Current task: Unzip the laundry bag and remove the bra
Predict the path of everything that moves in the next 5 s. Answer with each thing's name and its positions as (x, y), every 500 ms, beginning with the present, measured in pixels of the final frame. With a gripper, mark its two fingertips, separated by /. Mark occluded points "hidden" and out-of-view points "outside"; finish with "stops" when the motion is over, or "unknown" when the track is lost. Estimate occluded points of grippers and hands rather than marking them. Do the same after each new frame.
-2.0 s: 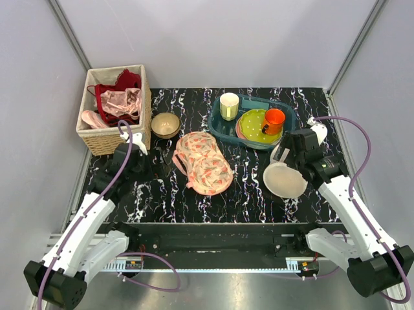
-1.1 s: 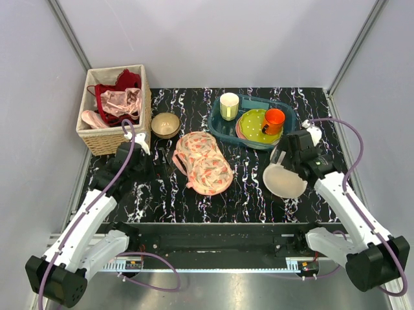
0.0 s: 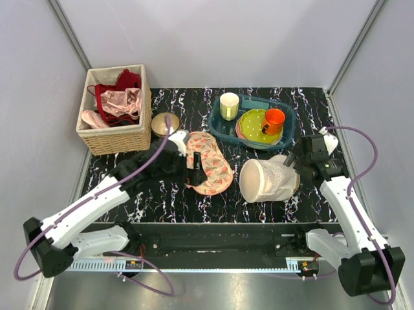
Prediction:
white mesh laundry bag: (269, 180) (258, 176) (254, 174) (261, 178) (264, 181) (253, 172) (254, 175) (256, 174) (247, 170) (241, 165) (250, 172)
robot's left gripper: (186, 173)/(206, 177) (201, 176)/(222, 183) (202, 174)/(223, 181) (218, 174)/(240, 184) (225, 178)/(247, 190) (217, 171)/(240, 182) (217, 174)/(240, 185) (221, 176)/(243, 187) (239, 184)/(259, 198) (240, 180)/(259, 192) (247, 178)/(247, 178)
robot's right gripper: (290, 163)/(311, 174) (285, 172)/(285, 172) (274, 168)/(275, 170) (272, 166)/(287, 181) (271, 174)/(285, 188) (239, 146)/(249, 159) (257, 157)/(273, 168) (275, 172)/(275, 172) (259, 165)/(259, 165) (257, 161)/(257, 161) (254, 156)/(261, 166)

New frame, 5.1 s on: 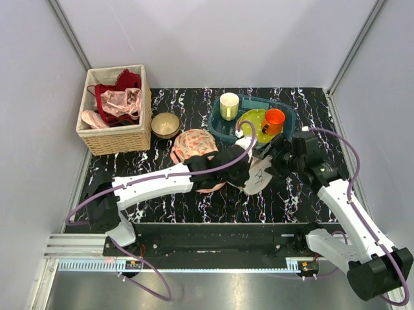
white mesh laundry bag: (251, 173) (229, 153) (222, 153) (225, 157) (228, 159) (232, 162) (232, 162) (233, 162) (237, 165) (245, 174) (250, 183)
robot's left gripper: (248, 176)/(248, 176) (224, 144)/(225, 144) (222, 146)/(222, 146) (226, 150)/(226, 150) (233, 154)/(233, 154) (235, 155)/(235, 155) (235, 155)/(235, 155) (236, 156)/(236, 156) (222, 153)/(222, 153) (229, 150)/(247, 146) (232, 169)/(248, 162)
robot's right gripper: (253, 154)/(265, 168) (265, 144)/(279, 149) (237, 165)/(247, 167) (235, 165)/(241, 168) (234, 165)/(240, 168) (233, 166)/(239, 168) (234, 167)/(240, 169) (239, 167)/(239, 167) (252, 183)/(252, 183) (255, 179)/(255, 179) (252, 182)/(252, 182)

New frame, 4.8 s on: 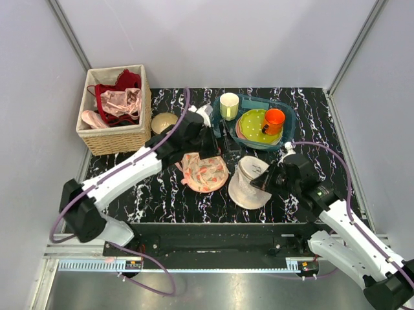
white mesh laundry bag: (250, 183) (250, 183) (249, 174) (247, 167) (246, 174) (246, 174) (246, 176) (245, 180) (245, 183) (245, 182) (242, 175)
robot's left gripper: (222, 154)/(241, 149) (238, 181)/(252, 170) (244, 168)/(244, 168) (247, 146)/(252, 144) (228, 153)/(246, 146) (243, 174)/(245, 173) (246, 153)/(247, 153) (230, 159)/(248, 154) (233, 180)/(252, 172) (235, 181)/(252, 169) (243, 167)/(243, 167)
robot's right gripper: (252, 183)/(252, 183) (252, 183)/(252, 183) (260, 188)/(260, 188) (257, 187)/(257, 187) (252, 183)/(252, 183) (251, 181)/(251, 181) (259, 189)/(259, 189) (256, 184)/(256, 184) (253, 181)/(253, 181) (253, 181)/(253, 181) (255, 186)/(255, 186)

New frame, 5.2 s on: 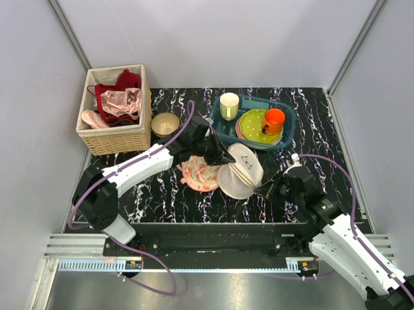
white mesh laundry bag: (240, 172) (246, 166) (249, 171) (250, 172) (250, 171) (248, 168) (243, 171) (241, 178) stops
robot's left gripper: (234, 160)/(234, 160) (244, 150)/(244, 150) (230, 149)/(249, 145) (230, 178)/(248, 172) (246, 172)/(247, 171) (237, 156)/(237, 156) (234, 157)/(234, 157) (238, 180)/(238, 180) stops
robot's right gripper: (256, 191)/(256, 191) (260, 187)/(260, 187) (256, 189)/(256, 189) (251, 186)/(251, 186) (253, 187)/(253, 187) (262, 190)/(262, 190) (262, 185)/(273, 191) (247, 160)/(262, 167) (239, 161)/(254, 169) (245, 160)/(259, 169) (240, 163)/(253, 171)

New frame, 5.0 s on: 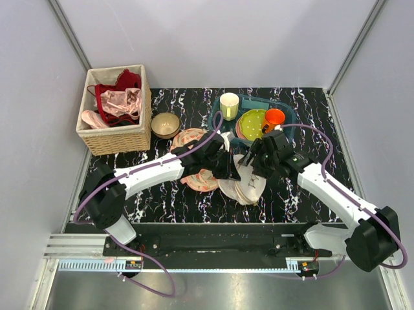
white mesh laundry bag: (243, 180) (242, 181) (242, 180) (245, 177) (253, 175) (257, 179) (257, 179) (257, 181) stops
red bra: hidden hidden (245, 176) (248, 178) (250, 178) (254, 180) (254, 180) (253, 181) (253, 181) (255, 179) (257, 170)
robot's left gripper: (240, 179)/(240, 179) (240, 180)/(240, 180) (231, 173)/(245, 173) (250, 168)/(250, 168) (239, 173)/(239, 173) (242, 155)/(254, 154) (251, 178)/(254, 178) (243, 183)/(257, 184) (243, 179)/(257, 181) (256, 178)/(256, 178) (270, 157)/(270, 157)
robot's right gripper: (240, 163)/(253, 171) (245, 166)/(245, 166) (256, 170)/(256, 170) (269, 177)/(269, 177) (296, 162)/(296, 162) (282, 169)/(282, 169) (285, 169)/(285, 169) (284, 174)/(284, 174) (283, 176)/(283, 176) stops

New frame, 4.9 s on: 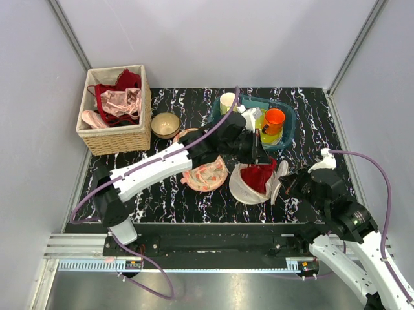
red bra: (257, 176) (253, 153) (202, 119) (139, 94) (112, 98) (114, 102) (110, 97) (120, 106) stops
robot's left gripper: (270, 161)/(270, 161) (262, 127)/(262, 127) (212, 76)/(212, 76) (120, 38)/(120, 38) (92, 49)/(92, 49) (96, 71)/(96, 71) (79, 48)/(79, 48) (119, 110)/(119, 110) (119, 119)/(130, 112) (115, 99)/(138, 88) (215, 149)/(235, 154)
robot's right gripper: (281, 179)/(281, 179) (281, 179)/(281, 179) (281, 178)/(281, 178) (275, 177)/(275, 177) (265, 172)/(265, 172) (259, 170)/(259, 170) (256, 169)/(256, 169) (255, 168)/(255, 168) (257, 165)/(257, 165) (263, 168)/(263, 168) (273, 176)/(273, 176)

